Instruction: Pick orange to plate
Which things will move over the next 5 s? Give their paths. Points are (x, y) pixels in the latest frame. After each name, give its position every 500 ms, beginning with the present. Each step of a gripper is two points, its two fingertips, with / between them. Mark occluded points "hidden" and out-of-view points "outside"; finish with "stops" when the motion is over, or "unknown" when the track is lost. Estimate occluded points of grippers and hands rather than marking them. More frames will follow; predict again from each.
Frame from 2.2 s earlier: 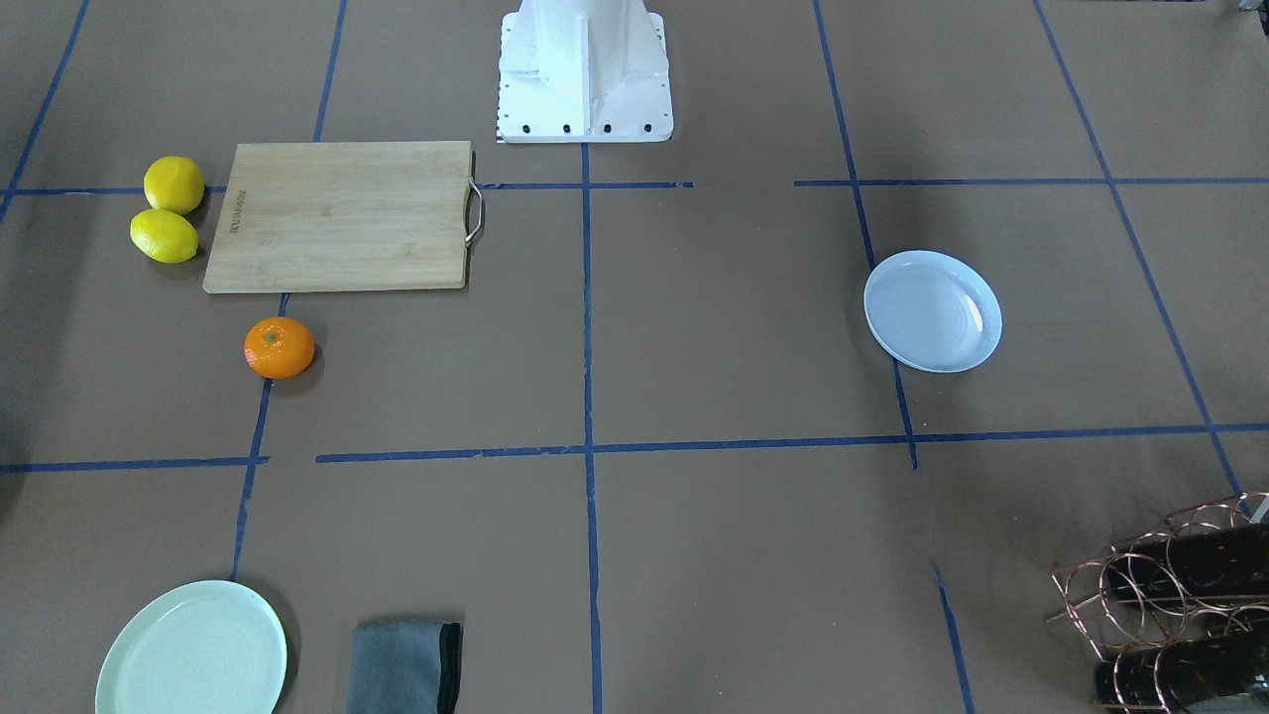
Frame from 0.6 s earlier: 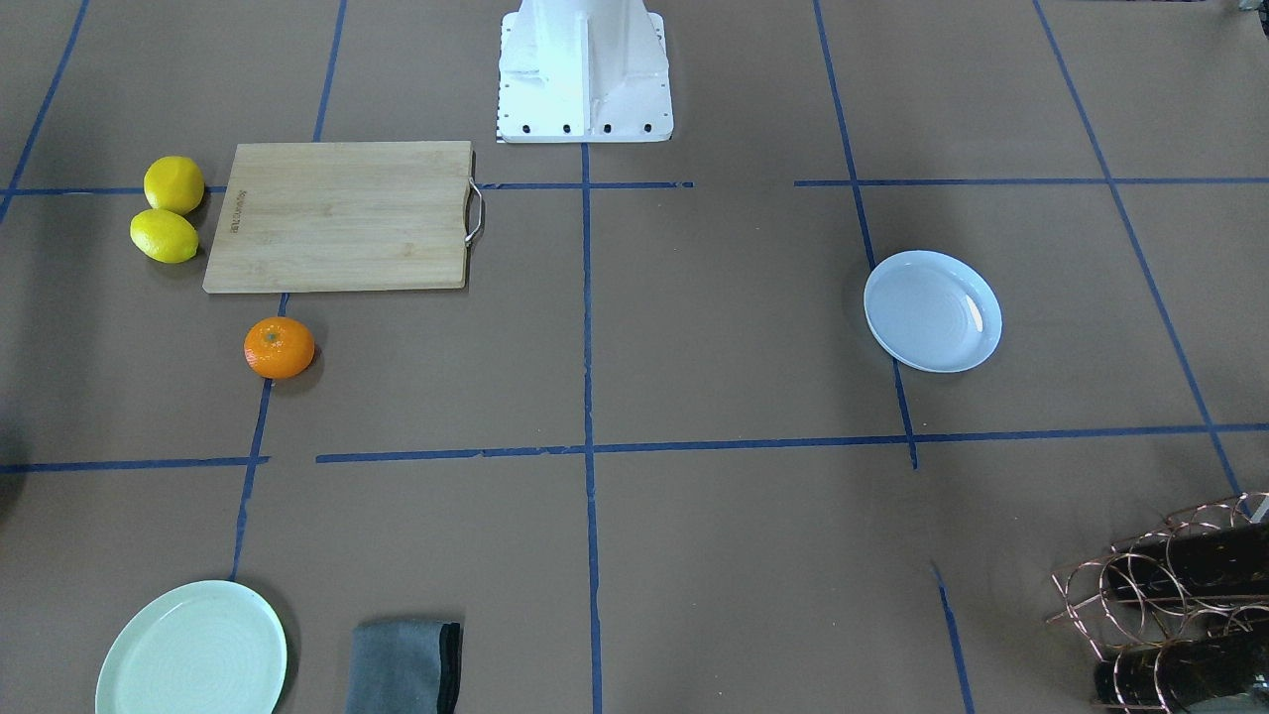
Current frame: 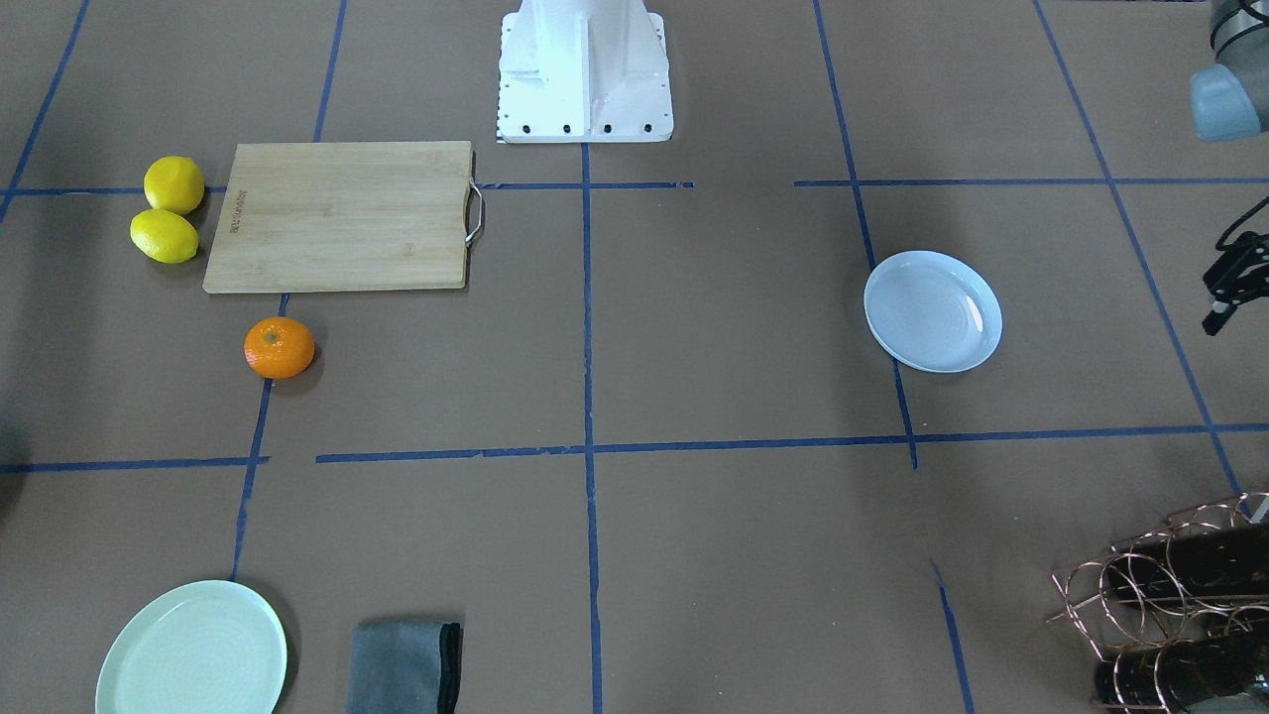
pale blue plate: (932, 311) (932, 311) (932, 311) (932, 311) (929, 314) (922, 321) (896, 327) (808, 334) (647, 349) (614, 338) (585, 327)
robot's left gripper: outside/(1211, 333) (1112, 345)/(1068, 338) (1042, 342)/(1007, 340) (1016, 337)/(987, 334) (989, 332)/(972, 331) (983, 332)/(981, 332) (963, 321)/(962, 321) (888, 349)/(887, 349) (724, 348)/(723, 348) (651, 324)/(650, 323) (653, 328)/(651, 327)

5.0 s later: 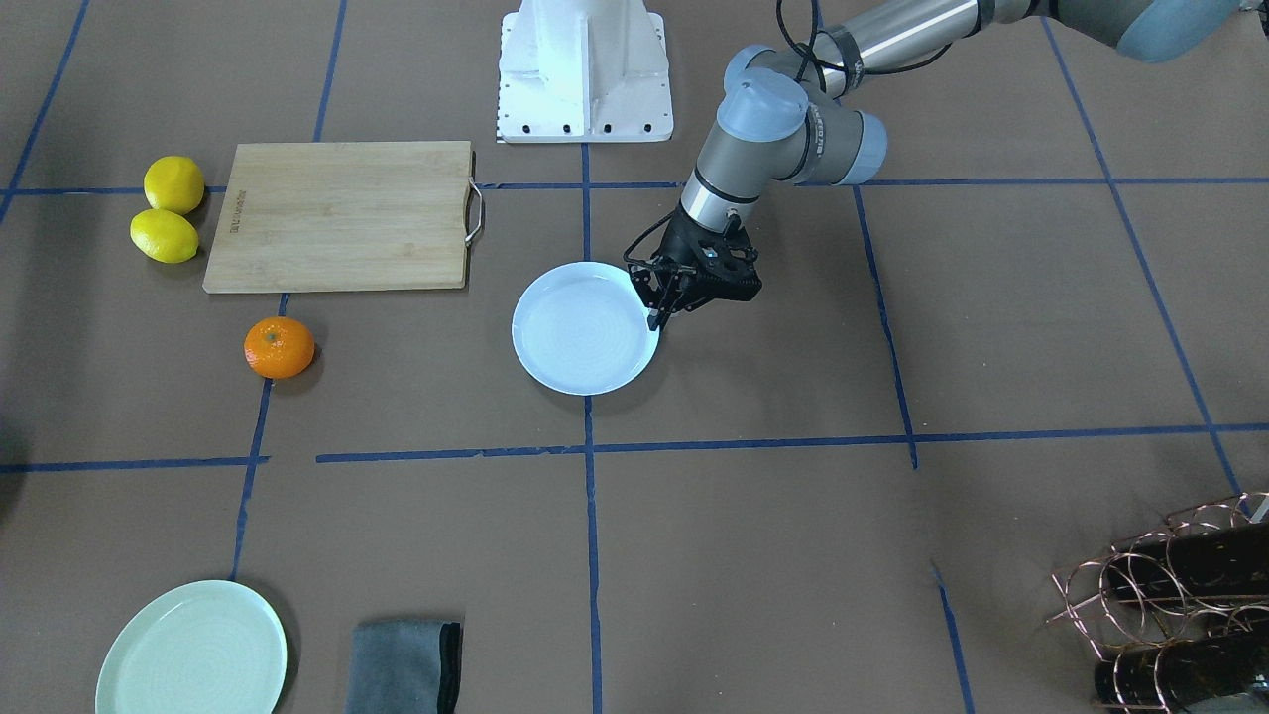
orange: (280, 347) (280, 347) (280, 347) (280, 347) (280, 347) (280, 347) (280, 347) (280, 347) (280, 348) (280, 349) (340, 344)
robot's left gripper: (653, 328)/(651, 327) (666, 325)/(634, 321) (758, 327)/(688, 310) (1073, 370)/(981, 343) outside outside outside stops
robot's right gripper: outside outside outside outside (150, 314)/(66, 336) (247, 313)/(168, 330) (299, 308)/(225, 321) (310, 322)/(237, 333) (318, 331)/(246, 342) (312, 339)/(241, 349) (335, 347)/(274, 357)

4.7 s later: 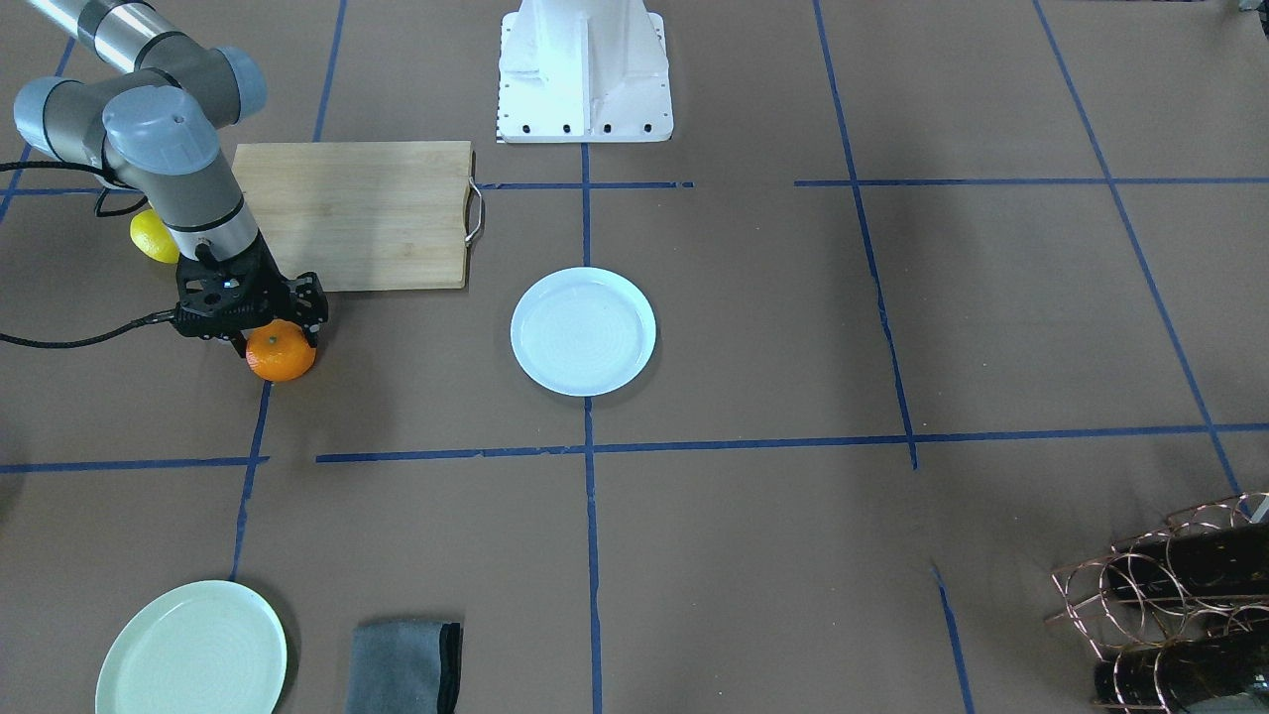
orange: (280, 349) (380, 341) (480, 333) (539, 328) (557, 324) (575, 321) stops
robot's right gripper: (313, 342)/(247, 352) (374, 349)/(311, 359) (509, 324)/(447, 328) (586, 324)/(528, 323) (594, 320)/(538, 318) (602, 324)/(547, 321) (612, 325)/(544, 323) (557, 350)/(480, 352) (310, 387)/(213, 405) (20, 369)/outside outside

